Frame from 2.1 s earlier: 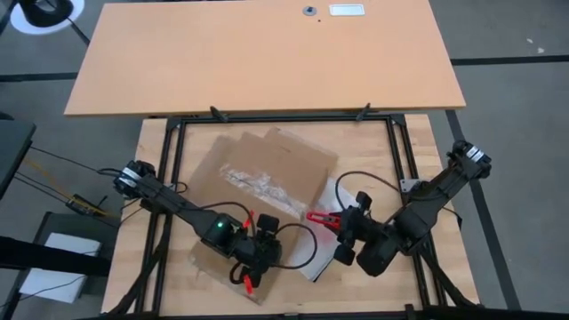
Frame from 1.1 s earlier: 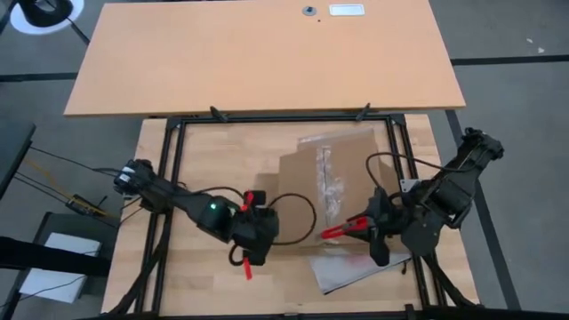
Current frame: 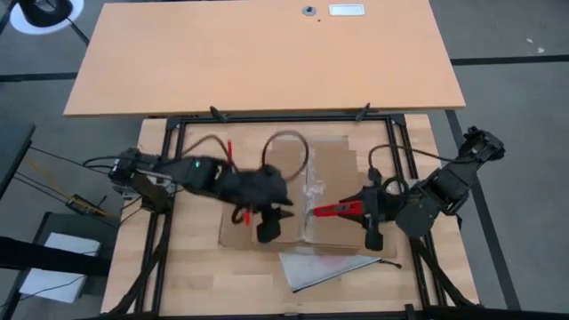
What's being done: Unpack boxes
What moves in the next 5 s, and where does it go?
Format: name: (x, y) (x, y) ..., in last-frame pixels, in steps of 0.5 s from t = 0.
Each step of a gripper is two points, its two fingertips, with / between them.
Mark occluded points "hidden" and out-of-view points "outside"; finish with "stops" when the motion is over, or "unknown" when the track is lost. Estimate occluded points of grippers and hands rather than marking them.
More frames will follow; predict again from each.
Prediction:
red utility knife: (337, 210) (319, 217) (315, 205) (316, 190) (318, 201) (318, 198) (323, 197) (336, 208) (349, 234) (355, 260) hidden
robot's left gripper: (293, 204)/(294, 214) (302, 211)/(300, 219) (303, 213)/(302, 215) (301, 196)/(300, 199) (304, 203)/(303, 206) (303, 202)/(303, 205) (296, 191)/(296, 201) (270, 175)/(272, 184) (274, 179)/(276, 188) (282, 155)/(284, 163) (254, 175)/(257, 182)
robot's right gripper: (340, 215)/(341, 204) (316, 224)/(315, 212) (313, 219)/(314, 203) (321, 205)/(321, 186) (313, 210)/(312, 191) (311, 202)/(311, 194) (315, 196)/(315, 191) (342, 214)/(341, 210) (352, 236)/(352, 232) (352, 263)/(352, 259) (353, 240)/(354, 236)

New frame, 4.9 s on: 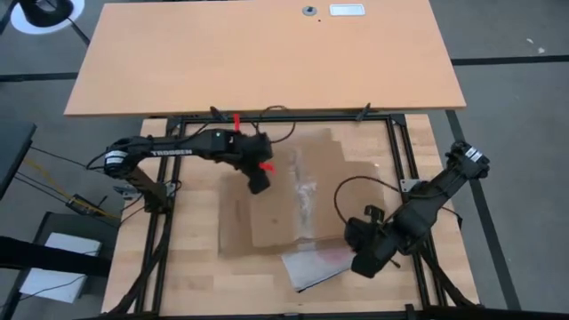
cardboard box: (300, 196) (293, 204) (285, 212) (279, 219) (283, 220) (287, 221) (289, 221) (289, 221) (292, 221) (300, 220) (284, 225)
red utility knife: hidden hidden hidden (324, 187) (310, 179) (296, 171) (288, 166) hidden hidden hidden (282, 128)
translucent zipper pouch: (325, 249) (330, 246) (335, 243) (339, 241) (339, 241) (339, 241) (339, 241) (339, 241) (339, 241) (339, 240) (342, 237)
robot's left gripper: (261, 168)/(264, 175) (244, 209)/(248, 216) (247, 204)/(249, 212) (247, 156)/(248, 168) (225, 181)/(228, 191) (236, 201)/(239, 209) (248, 171)/(248, 182) (246, 187)/(247, 198) (232, 212)/(232, 224) (248, 219)/(253, 229) (232, 245)/(236, 255)
robot's right gripper: (352, 245)/(353, 242) (349, 209)/(350, 206) (348, 201)/(348, 197) (320, 182)/(322, 179) (315, 166)/(317, 163) (296, 153)/(298, 151) (296, 165)/(298, 162) (329, 140)/(332, 137) (323, 147)/(325, 144) (307, 150)/(308, 147) (275, 147)/(276, 145)

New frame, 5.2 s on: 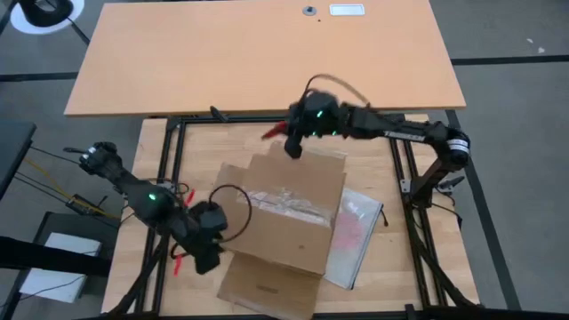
cardboard box: (278, 227) (278, 227) (278, 227) (277, 227) (279, 227) (281, 227) (284, 227) (287, 227) (288, 226) (291, 224) (294, 224)
red utility knife: (282, 128) (282, 151) (272, 180) (264, 187) (265, 189) (268, 189) (282, 191) (300, 194) (339, 201) (344, 193) (309, 184)
robot's left gripper: (223, 239)/(225, 251) (239, 180)/(240, 193) (253, 193)/(251, 205) (252, 195)/(251, 206) (253, 194)/(251, 206) (252, 192)/(251, 203) (256, 193)/(255, 205) (255, 193)/(254, 204) (254, 192)/(254, 203) (254, 191)/(254, 202) (263, 181)/(263, 193)
robot's right gripper: (275, 130)/(276, 126) (282, 160)/(282, 157) (268, 184)/(269, 180) (262, 187)/(263, 184) (259, 191)/(260, 188) (268, 195)/(268, 191) (280, 193)/(281, 190) (298, 198)/(299, 194) (337, 205)/(337, 201) (346, 198)/(347, 194) (313, 186)/(314, 183)

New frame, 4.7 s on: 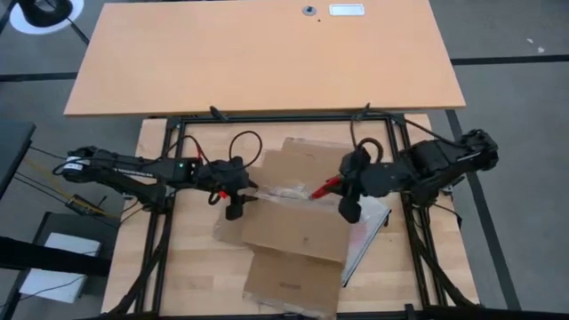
red utility knife: (329, 186) (293, 182) (285, 184) (281, 186) (280, 189) (287, 193) (321, 200) (357, 201) (357, 197) (343, 193) (335, 188)
robot's right gripper: (327, 189)/(328, 185) (288, 183)/(290, 179) (275, 185)/(276, 181) (276, 190)/(277, 186) (275, 191)/(276, 187) (286, 196)/(286, 192) (320, 205)/(320, 201) (361, 206)/(362, 202) (355, 200)/(356, 196) (339, 194)/(340, 191) (337, 189)/(338, 185)

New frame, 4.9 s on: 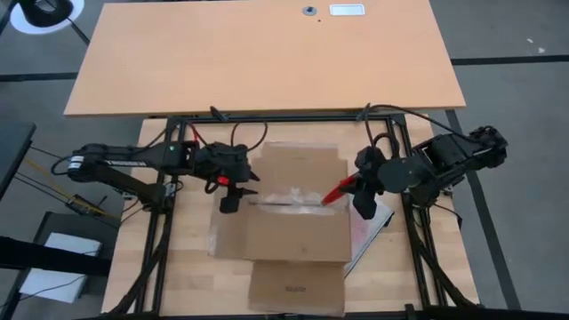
red utility knife: (340, 189) (311, 182) (282, 174) (261, 164) (231, 168) (225, 185) (220, 192) (215, 198) stops
robot's left gripper: (260, 180)/(258, 193) (267, 173)/(265, 186) (275, 174)/(273, 187) (264, 168)/(264, 171) (217, 179)/(219, 181) (214, 192)/(218, 197) (241, 173)/(239, 185) (251, 174)/(248, 185) (255, 179)/(252, 190) (252, 186)/(248, 197) (259, 185)/(255, 195)
robot's right gripper: (340, 188)/(341, 185) (312, 174)/(313, 171) (274, 179)/(275, 175) (284, 177)/(286, 163) (327, 181)/(333, 167) (328, 183)/(333, 170) (313, 194)/(318, 182) (312, 206)/(317, 194) (312, 206)/(317, 195) (309, 213)/(313, 203) (312, 214)/(315, 203)

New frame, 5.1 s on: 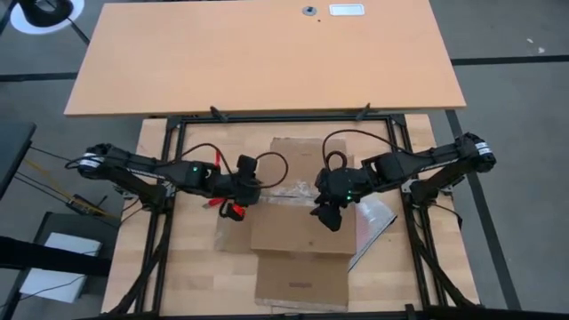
cardboard box: (296, 222) (300, 217) (304, 212) (307, 208) (306, 206) (305, 204) (304, 203) (303, 200) (289, 195) (281, 192) (278, 190)
red utility knife: (219, 198) (220, 193) (221, 188) (222, 184) (221, 185) (220, 185) (219, 186) (219, 186) (203, 189) (191, 191) (190, 191)
robot's left gripper: (262, 182)/(259, 193) (276, 186)/(276, 187) (278, 165)/(278, 165) (271, 117)/(271, 117) (262, 133)/(264, 137) (265, 115)/(270, 126) (291, 180)/(291, 191) (299, 201)/(298, 208) (313, 234)/(309, 240) (307, 242)/(310, 255) (303, 238)/(307, 251)
robot's right gripper: (312, 214)/(315, 203) (311, 216)/(314, 206) (315, 216)/(318, 208) (311, 221)/(313, 216) (310, 220)/(312, 214) (313, 193)/(317, 180) (343, 254)/(346, 241) (358, 262)/(359, 249) (348, 239)/(352, 227) (385, 270)/(383, 257) (356, 242)/(356, 229)

